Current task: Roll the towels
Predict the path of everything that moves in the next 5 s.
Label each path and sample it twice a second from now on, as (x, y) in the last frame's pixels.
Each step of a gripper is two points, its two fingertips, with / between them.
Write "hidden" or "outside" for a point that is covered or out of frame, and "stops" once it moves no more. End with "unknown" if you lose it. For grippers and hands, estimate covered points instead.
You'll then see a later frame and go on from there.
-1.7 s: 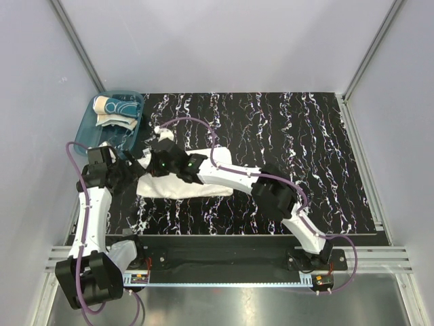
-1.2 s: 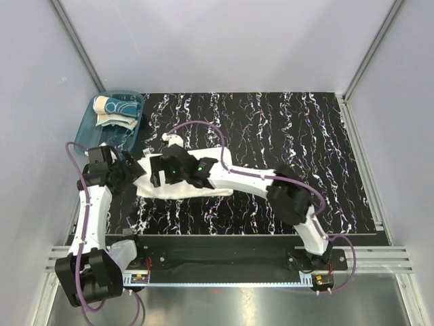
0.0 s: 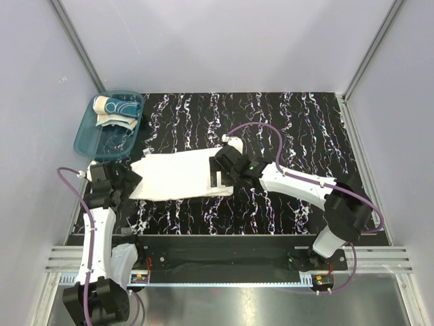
white towel: (182, 175) (182, 175) (182, 175) (182, 173) (182, 170) (182, 170) (186, 169) (202, 171) (205, 174) stops
robot's left gripper: (126, 198)/(139, 179) (131, 199)/(137, 188) (136, 184)/(136, 184) (141, 151)/(141, 151) (154, 126)/(154, 126) (155, 125)/(155, 125) (156, 123)/(156, 123) (169, 150)/(169, 150) (170, 179)/(170, 179) (160, 190)/(160, 190) (152, 187)/(164, 174)
robot's right gripper: (213, 181)/(235, 178) (218, 185)/(236, 181) (220, 188)/(239, 184) (218, 191)/(235, 183) (212, 192)/(228, 182) (215, 188)/(227, 180) (227, 176)/(227, 176) (248, 174)/(248, 174) (249, 178)/(249, 178) (240, 188)/(258, 187) (236, 196)/(256, 195)

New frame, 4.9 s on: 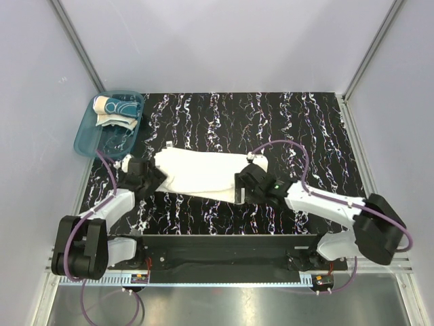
white towel: (206, 175) (202, 174) (199, 173) (199, 170) (207, 174) (209, 177) (212, 179) (217, 174) stops
robot's left gripper: (154, 188)/(164, 176) (151, 184)/(160, 173) (154, 179)/(154, 179) (153, 178)/(153, 178) (157, 187)/(159, 186) (154, 180)/(163, 172) (163, 185)/(167, 181) (186, 132)/(186, 132) (190, 139)/(190, 139) (186, 168)/(189, 166) (176, 164)/(178, 163)
robot's right gripper: (236, 196)/(256, 195) (235, 199)/(253, 200) (233, 198)/(233, 198) (241, 178)/(241, 178) (250, 181)/(250, 181) (253, 192)/(259, 193) (252, 199)/(268, 202) (257, 194)/(276, 198) (264, 192)/(284, 198) (262, 194)/(282, 200) (261, 195)/(280, 200)

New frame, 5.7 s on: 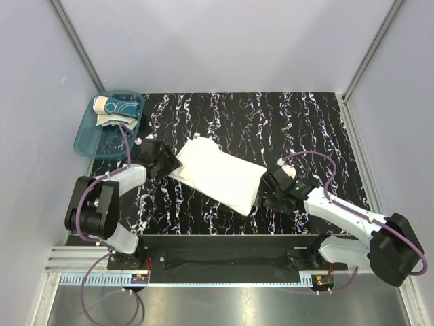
white towel: (218, 175) (216, 176) (213, 176) (211, 176) (211, 176) (211, 176) (211, 176) (210, 175) (207, 171) (211, 144) (222, 118)
robot's left gripper: (168, 172)/(180, 164) (170, 172)/(170, 172) (159, 176)/(174, 168) (152, 175)/(167, 165) (160, 176)/(167, 171) (164, 173)/(165, 172) (164, 173)/(164, 173) (164, 173)/(164, 173) (162, 175)/(162, 175) (150, 126)/(150, 126) (175, 111)/(175, 111)
robot's right gripper: (256, 203)/(275, 209) (247, 208)/(266, 213) (245, 208)/(265, 213) (246, 208)/(266, 213) (248, 209)/(268, 214) (248, 209)/(267, 213) (238, 207)/(255, 210) (233, 212)/(249, 215) (244, 210)/(244, 210) (268, 136)/(268, 136) (275, 114)/(275, 114)

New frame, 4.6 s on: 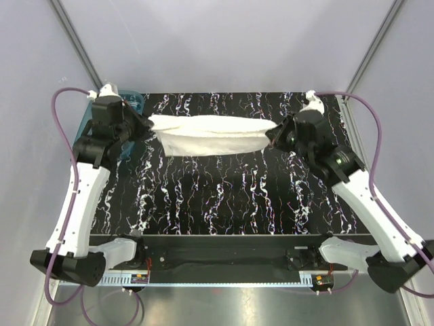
white towel: (213, 134) (224, 114) (220, 163) (218, 180) (222, 183) (221, 183) (218, 183) (218, 183) (218, 183) (217, 180) (210, 180)
robot's left gripper: (150, 123)/(151, 122) (174, 108)/(175, 108) (167, 178)/(170, 176) (160, 160)/(178, 152) (205, 175)/(223, 176) (232, 182)/(250, 190) (255, 201)/(270, 214) (253, 206)/(265, 217) (256, 213)/(256, 213) (246, 201)/(246, 201) (225, 205)/(226, 205)
robot's right gripper: (269, 133)/(269, 133) (276, 110)/(276, 110) (266, 192)/(279, 200) (269, 168)/(283, 176) (258, 174)/(264, 177) (260, 174)/(277, 182) (304, 140)/(322, 154) (302, 149)/(321, 163) (301, 149)/(320, 163) (288, 146)/(303, 158) (267, 159)/(275, 165)

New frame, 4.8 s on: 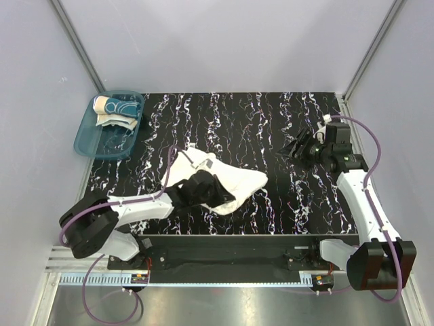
white towel: (213, 180) (203, 179) (196, 178) (195, 177) (201, 177) (208, 177) (208, 176) (207, 175) (205, 174) stops
robot's left gripper: (233, 198)/(234, 198) (215, 210)/(215, 209) (212, 204)/(212, 203) (205, 203)/(205, 203) (202, 203)/(202, 202) (205, 202)/(205, 202) (208, 201)/(208, 200) (210, 199)/(210, 199) (201, 198)/(201, 198) (208, 199)/(208, 198) (214, 195)/(214, 195)
robot's right gripper: (278, 152)/(287, 160) (246, 174)/(253, 178) (236, 182)/(251, 185) (233, 182)/(249, 185) (241, 191)/(241, 191) (264, 181)/(276, 187) (245, 181)/(255, 182) (236, 183)/(254, 183) (235, 187)/(253, 189) (240, 184)/(257, 186) (221, 199)/(238, 201)

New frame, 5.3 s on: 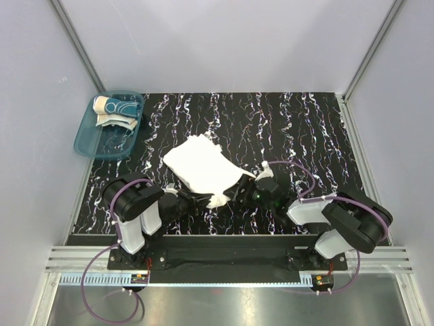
white towel: (205, 170) (206, 170) (212, 174) (213, 174) (214, 175) (216, 177) (216, 177) (216, 177) (217, 178) (219, 180) (222, 182)
robot's left gripper: (214, 195)/(214, 195) (214, 195)/(214, 195) (224, 204)/(225, 196) (222, 193)/(238, 193) (228, 195)/(248, 207) (223, 208)/(240, 219) (220, 208)/(240, 221) (226, 199)/(245, 214) (234, 204)/(235, 205) (229, 201)/(230, 202) (228, 197)/(229, 197)
robot's right gripper: (225, 192)/(238, 196) (230, 189)/(230, 189) (246, 188)/(246, 188) (248, 187)/(248, 187) (247, 192)/(247, 192) (250, 191)/(250, 191) (249, 191)/(249, 191) (249, 192)/(249, 192) (248, 193)/(248, 193) (253, 163)/(275, 169) (246, 183)/(262, 191)

